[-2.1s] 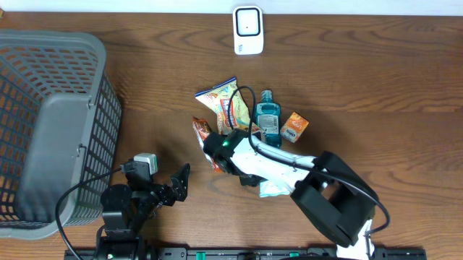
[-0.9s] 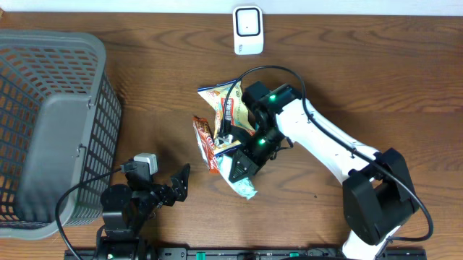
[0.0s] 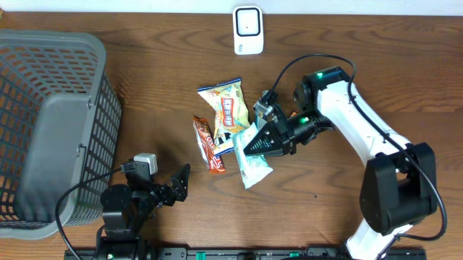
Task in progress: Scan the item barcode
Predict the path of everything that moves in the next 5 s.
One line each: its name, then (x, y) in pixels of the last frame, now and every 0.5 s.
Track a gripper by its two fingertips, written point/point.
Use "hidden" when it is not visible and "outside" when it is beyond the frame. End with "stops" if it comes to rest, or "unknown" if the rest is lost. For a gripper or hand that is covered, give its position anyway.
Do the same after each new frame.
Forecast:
pale green wipes packet: (250, 155) (258, 137) (258, 108) (245, 64) (231, 19) (235, 10) (240, 7) hidden hidden hidden hidden
robot's right gripper: (246, 154)/(246, 154) (256, 163)/(256, 163) (265, 108)/(265, 108) (247, 81)/(247, 81) (234, 35)/(234, 35) (235, 30)/(235, 30) (240, 17)/(240, 17) (248, 31)/(248, 31) (332, 47)/(332, 47) (421, 98)/(421, 98) (446, 134)/outside

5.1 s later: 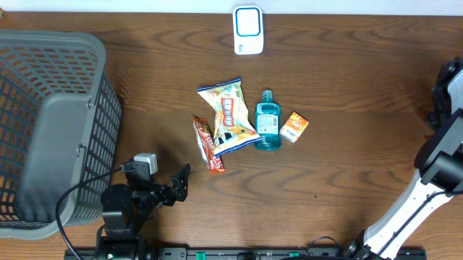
small orange tissue pack: (294, 127) (294, 127) (294, 127) (294, 127) (291, 127) (298, 121) (282, 130) (269, 147) (260, 133) (256, 83) hidden
robot's right gripper: (447, 134)/outside (404, 69)/(431, 99) (296, 92)/(330, 100) (289, 120)/(309, 126) (297, 123)/(297, 123) (298, 119)/(298, 119) (283, 122)/(283, 122) (271, 136)/(271, 136) (256, 133)/(256, 133) (263, 76)/(263, 76) (259, 18)/(259, 18)

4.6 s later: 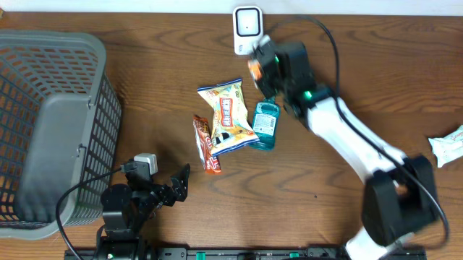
small orange tissue pack: (257, 71) hidden hidden (320, 30) (395, 68) (433, 102) (433, 113) stops
robot's right gripper: (262, 63)/(262, 63) (258, 14)/(258, 14) (248, 14)/(248, 14) (300, 15)/(300, 15) (416, 70)/(416, 70) (441, 108)/outside (405, 37)/(438, 63) (278, 55)/(315, 62) (257, 86)/(281, 86) (263, 97)/(276, 97) (267, 98)/(273, 98)

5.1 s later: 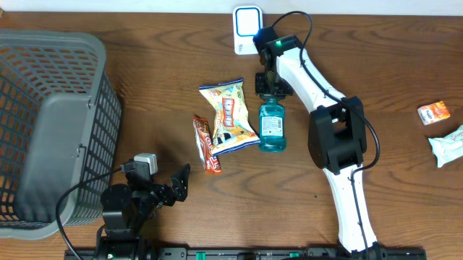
teal mouthwash bottle: (272, 123) (276, 117) (280, 110) (281, 108) (280, 115) (279, 113) (275, 102) (272, 90) stops
robot's right gripper: (268, 97)/(273, 97) (276, 74)/(283, 74) (281, 76)/(288, 76) (279, 83)/(285, 83) (277, 91)/(283, 91) (275, 88)/(282, 88) (275, 80)/(282, 79) (272, 75)/(278, 75) (269, 80)/(277, 80) (261, 80)/(285, 80) (258, 94)/(286, 74)

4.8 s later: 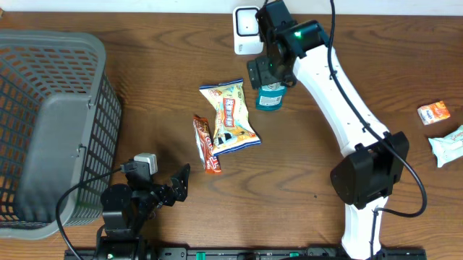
teal mouthwash bottle: (270, 93) (270, 93) (270, 93) (270, 93) (270, 93) (269, 97) (269, 101) (268, 105) (265, 107) (260, 109) (242, 146)
robot's right gripper: (257, 81)/(291, 71) (263, 95)/(285, 68) (264, 90)/(283, 65) (267, 90)/(282, 71) (264, 95)/(276, 78) (266, 91)/(272, 82) (266, 90)/(270, 85) (269, 93)/(274, 90) (267, 92)/(270, 90) (260, 95)/(262, 91) (239, 130)/(242, 127)

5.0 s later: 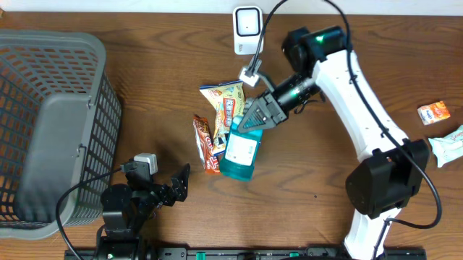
teal mouthwash bottle: (242, 146) (241, 153) (249, 131) hidden hidden (273, 20) (267, 18) (260, 12) (258, 16) (258, 27) (329, 29)
robot's right gripper: (239, 130)/(242, 127) (238, 137)/(240, 134) (237, 119)/(241, 114) (262, 97)/(270, 93) (259, 56)/(269, 51) (258, 11)/(268, 7) (251, 10)/(257, 5) (239, 0)/outside (235, 13)/(239, 8) (239, 16)/(242, 10) (309, 14)/(316, 7)

